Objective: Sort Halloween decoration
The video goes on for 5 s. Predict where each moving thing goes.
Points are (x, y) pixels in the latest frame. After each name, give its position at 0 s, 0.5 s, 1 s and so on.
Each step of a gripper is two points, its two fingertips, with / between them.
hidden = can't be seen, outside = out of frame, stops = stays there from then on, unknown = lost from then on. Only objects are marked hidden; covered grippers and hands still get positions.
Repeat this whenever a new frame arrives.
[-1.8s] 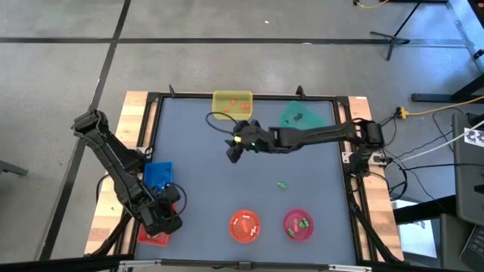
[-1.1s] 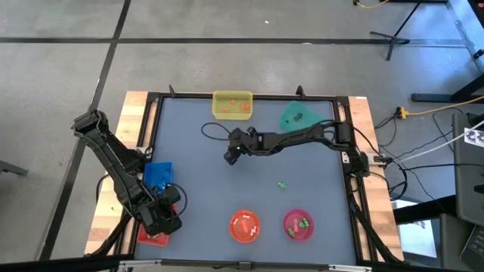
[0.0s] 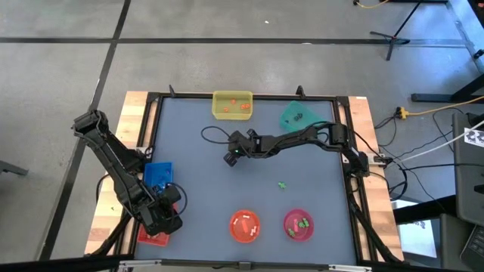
robot's left gripper: (174, 210)/(178, 217) (174, 210)/(178, 217) (179, 206)/(184, 213) (197, 196)/(200, 205) (201, 191)/(204, 200) (201, 190)/(205, 200) (202, 189)/(205, 199) (227, 170)/(230, 179) (237, 139)/(241, 146) stops
robot's right gripper: (232, 146)/(234, 143) (232, 146)/(233, 145) (227, 157)/(227, 156) (250, 207)/(250, 206) (291, 227)/(291, 225) (295, 228)/(295, 225) (297, 230)/(295, 220) (297, 231)/(295, 221) (297, 230)/(294, 220) (293, 225)/(291, 215) (289, 220)/(288, 210)

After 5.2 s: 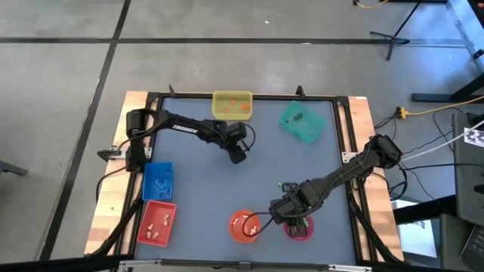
robot's left gripper: (235, 145)/(239, 151) (235, 146)/(238, 152) (235, 148)/(237, 151) (236, 149)/(237, 151) (236, 150)/(236, 150) (242, 147)/(242, 148) (245, 165)/(245, 165) (240, 208)/(240, 208) (244, 222)/(243, 225) (247, 214)/(245, 221) (247, 197)/(245, 204)
robot's right gripper: (289, 220)/(287, 210) (289, 220)/(287, 210) (289, 220)/(287, 210) (289, 220)/(287, 210) (289, 220)/(287, 210) (290, 221)/(289, 211) (301, 219)/(299, 208) (300, 215)/(298, 204) stops

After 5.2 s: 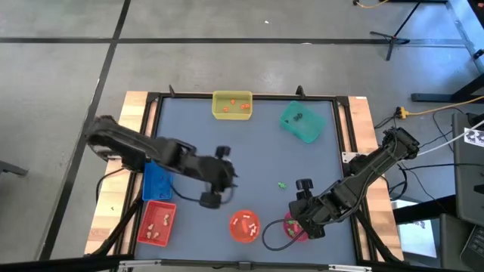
robot's left gripper: (239, 180)/(238, 188) (219, 162)/(218, 168) (204, 157)/(204, 157) (195, 157)/(195, 157) (189, 157)/(189, 158) (189, 160)/(189, 160) (189, 162)/(189, 162) stops

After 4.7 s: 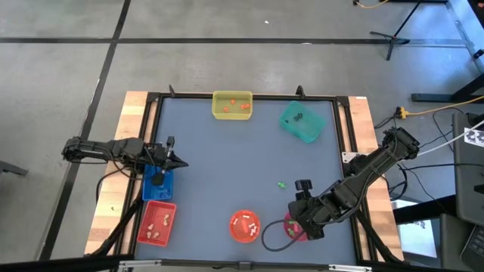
robot's right gripper: (295, 217)/(293, 206) (295, 217)/(293, 206) (295, 217)/(293, 206) (293, 219)/(291, 208) (287, 210)/(285, 200) (285, 190)/(286, 181) (281, 188)/(283, 180) stops

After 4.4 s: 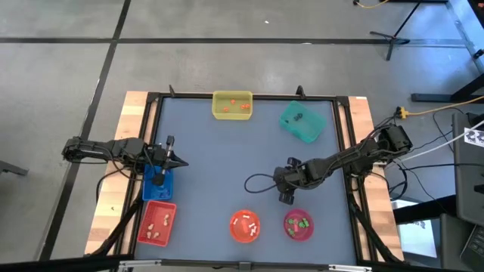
robot's right gripper: (279, 186)/(281, 178) (279, 188)/(281, 181) (279, 188)/(281, 181) (279, 186)/(280, 184) (277, 187)/(278, 185) (267, 197)/(267, 195) (272, 222)/(271, 220) (298, 234)/(297, 232) (297, 232)/(296, 228) (299, 234)/(296, 224) (293, 224)/(293, 223)

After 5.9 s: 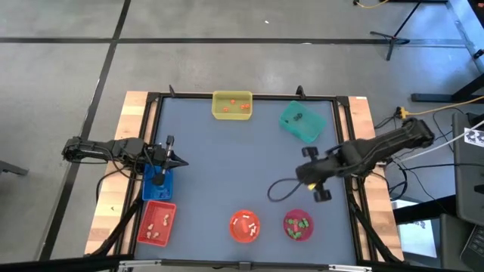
robot's right gripper: (302, 181)/(302, 181) (311, 168)/(311, 168) (320, 153)/(320, 153) (324, 141)/(324, 141) (311, 147)/(311, 147) (312, 151)/(312, 151) (309, 153)/(309, 153) (304, 156)/(304, 156) stops

